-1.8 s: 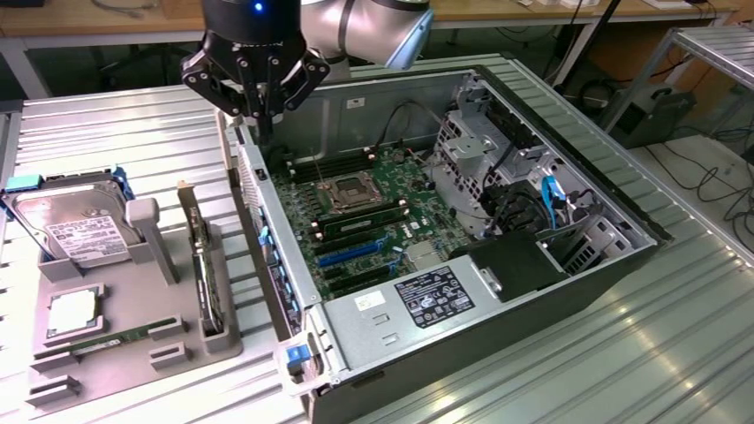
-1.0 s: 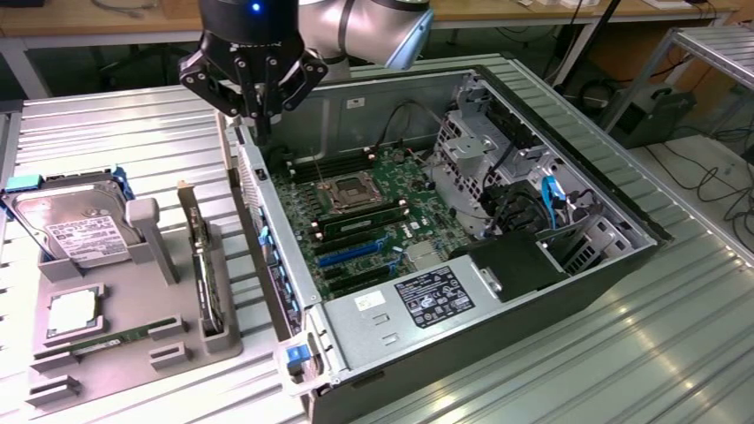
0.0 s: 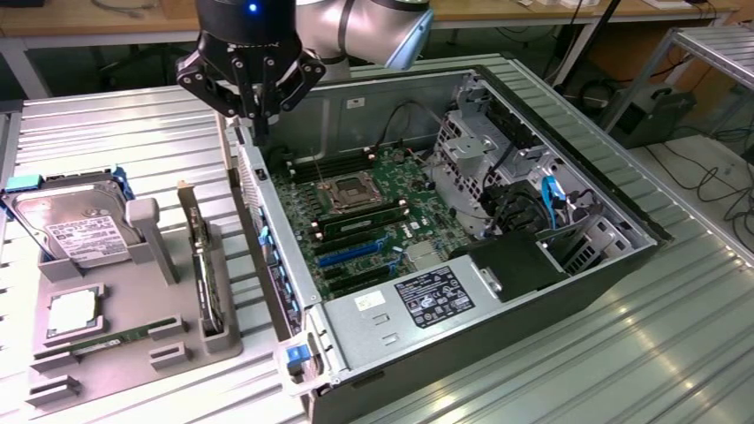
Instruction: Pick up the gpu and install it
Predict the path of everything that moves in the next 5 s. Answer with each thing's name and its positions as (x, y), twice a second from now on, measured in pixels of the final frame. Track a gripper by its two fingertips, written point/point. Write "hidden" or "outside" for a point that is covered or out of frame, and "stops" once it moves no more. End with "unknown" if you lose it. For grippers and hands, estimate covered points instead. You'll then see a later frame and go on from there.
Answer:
gripper: (263, 138)/(262, 138) (261, 138)/(261, 138) (261, 138)/(260, 139) (260, 139)/(259, 139) (260, 139)/(259, 139) (254, 140)/(253, 140) (242, 143)/(241, 143) (232, 145)/(232, 145) (230, 145)/(229, 145) stops

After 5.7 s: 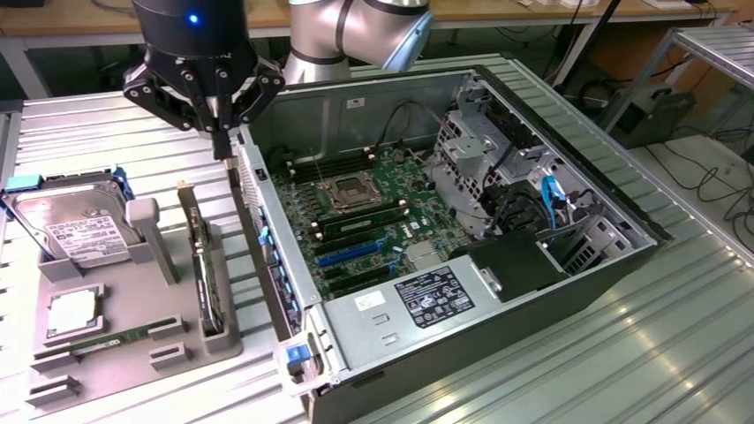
gripper: (225, 151)/(225, 151) (224, 153)/(223, 153) (222, 155)/(222, 155) (221, 157)/(220, 157) (220, 159)/(220, 159) (220, 162)/(219, 162) (220, 164)/(219, 164) (220, 166)/(219, 167) stops

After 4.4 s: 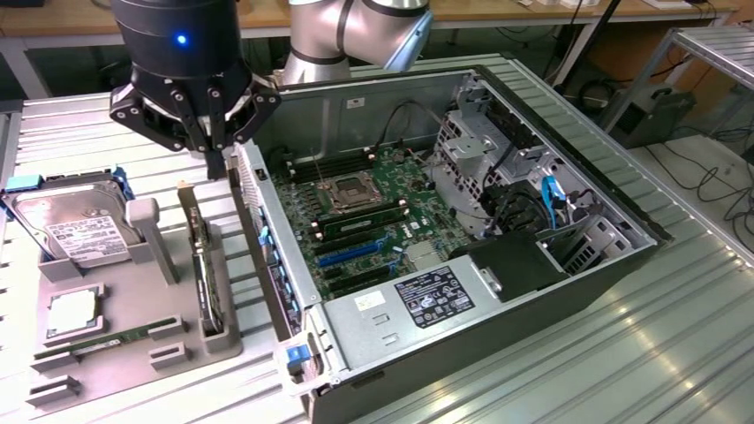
gripper: (220, 170)/(219, 170) (220, 171)/(219, 171) (220, 173)/(219, 173) (220, 174)/(219, 174) (220, 176)/(219, 176) (220, 177)/(219, 177) (220, 179)/(219, 179) (220, 181)/(219, 181) (220, 183)/(219, 183) stops

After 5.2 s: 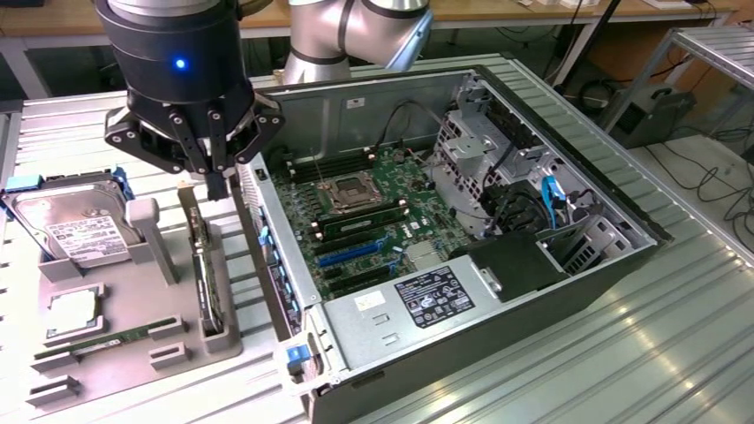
gripper: (220, 190)/(220, 190) (221, 195)/(221, 195) (222, 199)/(221, 200) (222, 200)/(222, 200) (222, 200)/(222, 200) (227, 199)/(217, 201) (241, 196)/(203, 203) stops

